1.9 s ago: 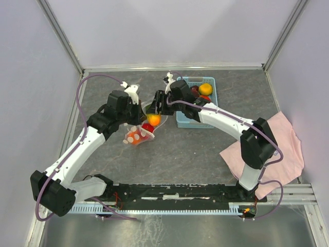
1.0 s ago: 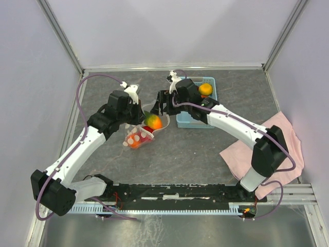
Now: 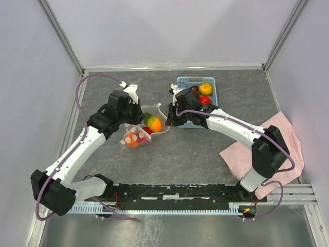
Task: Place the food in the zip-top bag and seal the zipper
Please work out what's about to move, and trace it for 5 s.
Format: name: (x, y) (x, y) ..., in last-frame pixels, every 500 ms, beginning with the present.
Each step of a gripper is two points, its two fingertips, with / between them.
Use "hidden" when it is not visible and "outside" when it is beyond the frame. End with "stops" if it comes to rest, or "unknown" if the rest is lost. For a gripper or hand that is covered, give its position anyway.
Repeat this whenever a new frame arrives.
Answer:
clear zip-top bag with white dots: (145, 126) (147, 120) (149, 116) (149, 116) (146, 117) (141, 117) (142, 115) stops
green and orange mango: (152, 122) (149, 117) (149, 115) (151, 117) (147, 119) (142, 119) (142, 117) stops
bright red apple: (145, 133) (148, 127) (151, 124) (153, 125) (147, 127) (141, 127) (143, 125) stops
deep orange round fruit: (132, 140) (138, 136) (143, 133) (145, 136) (138, 135) (130, 134) (131, 133) (131, 131) stops
robot's left gripper: (145, 117)/(145, 117) (139, 113)/(139, 113) (133, 106)/(133, 106) (136, 112)/(136, 112) (136, 108)/(136, 108) (132, 107)/(132, 107) (133, 106)/(133, 106) (134, 102)/(134, 102) (137, 107)/(137, 107) stops
robot's right gripper: (166, 124)/(166, 124) (162, 114)/(162, 114) (169, 108)/(169, 108) (166, 108)/(168, 108) (167, 107)/(172, 105) (180, 97)/(188, 95) (189, 97)/(200, 96) (186, 94)/(199, 93) (184, 94)/(197, 93) (184, 99)/(196, 98) (186, 101)/(200, 100)

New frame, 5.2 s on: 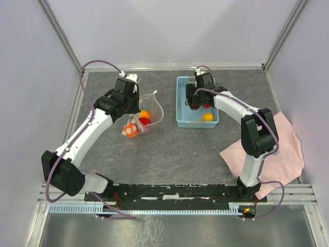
large dark maroon fruit: (194, 103) (193, 105) (178, 114) (158, 114) (155, 117) (154, 117) (153, 118) (153, 118) (151, 118) (150, 118) (149, 119)
robot's right gripper: (187, 103)/(201, 102) (183, 104)/(197, 102) (168, 118)/(181, 113) (150, 121)/(161, 115) (145, 119)/(157, 115) (146, 116)/(159, 114) (147, 115)/(161, 112) (159, 111)/(173, 106) (165, 118)/(169, 117) (164, 111)/(164, 111) (161, 112)/(166, 110)

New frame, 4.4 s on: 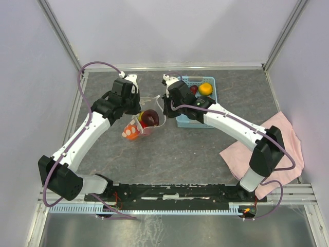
green and orange mango: (145, 117) (144, 117) (144, 117) (153, 117) (151, 116) (149, 116) (148, 118) stops
bright red apple: (146, 127) (145, 128) (145, 128) (155, 125) (151, 125) (148, 125) (147, 126) stops
deep orange round fruit: (132, 132) (130, 132) (131, 132) (146, 133) (141, 132) (137, 132) (135, 133) stops
large dark maroon fruit: (150, 118) (149, 119) (149, 119) (153, 111) (147, 110) (142, 110) stops
robot's right gripper: (164, 113)/(164, 113) (162, 111)/(167, 109) (160, 115)/(160, 115) (164, 104)/(164, 104) (165, 103)/(165, 103) (163, 108)/(164, 107) (163, 111)/(170, 107) (189, 100)/(199, 96) (197, 105)/(207, 100) (199, 101)/(210, 96) (199, 106)/(209, 102)

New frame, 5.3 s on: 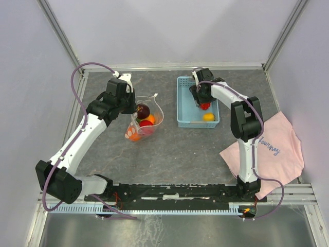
red pear-shaped fruit with orange tip: (205, 103) (204, 103) (195, 107) (170, 107) (158, 109) (148, 113) (152, 118) stops
robot's right gripper: (198, 106)/(208, 102) (198, 103)/(209, 101) (189, 107)/(200, 104) (166, 110)/(175, 106) (143, 112)/(151, 108) (143, 115)/(152, 111) (142, 118)/(154, 112) (149, 115)/(162, 106) (176, 111)/(191, 103) (193, 112)/(209, 108) (199, 115)/(214, 112)

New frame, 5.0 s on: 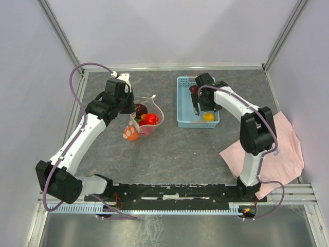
small yellow lemon: (209, 117) (208, 117) (206, 117) (204, 113) (186, 111) (161, 111) (149, 115) (146, 121) (145, 122) (145, 122) (143, 123)
robot's right gripper: (199, 114)/(214, 111) (199, 122)/(214, 119) (200, 123)/(211, 121) (198, 114)/(210, 112) (177, 113)/(188, 108) (158, 116)/(168, 110) (140, 119)/(149, 114) (135, 123)/(146, 117) (140, 123)/(151, 115) (156, 115)/(168, 108) (159, 108)/(159, 108)

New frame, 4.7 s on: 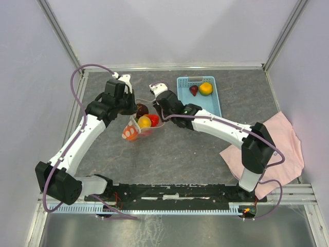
bright red apple: (145, 129) (148, 127) (150, 124) (149, 125) (141, 131) stops
deep orange round fruit: (131, 133) (135, 132) (139, 131) (138, 132) (124, 134) stops
large dark maroon fruit: (141, 110) (140, 110) (139, 110) (137, 112) (134, 114) stops
red pear-shaped fruit with orange tip: (151, 120) (150, 117) (150, 114) (149, 115) (145, 123) stops
small yellow lemon: (144, 122) (142, 124) (140, 126) (139, 127) (133, 130) stops
robot's left gripper: (137, 108)/(137, 108) (132, 106)/(132, 106) (130, 104)/(130, 104) (128, 105)/(128, 105) (132, 106)/(132, 106) (132, 107)/(132, 107) stops
robot's right gripper: (160, 114)/(163, 112) (158, 103)/(158, 103) (158, 104)/(158, 104) (157, 105)/(158, 104) (157, 108)/(164, 104) (183, 93)/(193, 89) (197, 94)/(207, 87) (201, 93)/(209, 84) (204, 94)/(210, 86) (202, 93)/(209, 85) (196, 95)/(206, 91)

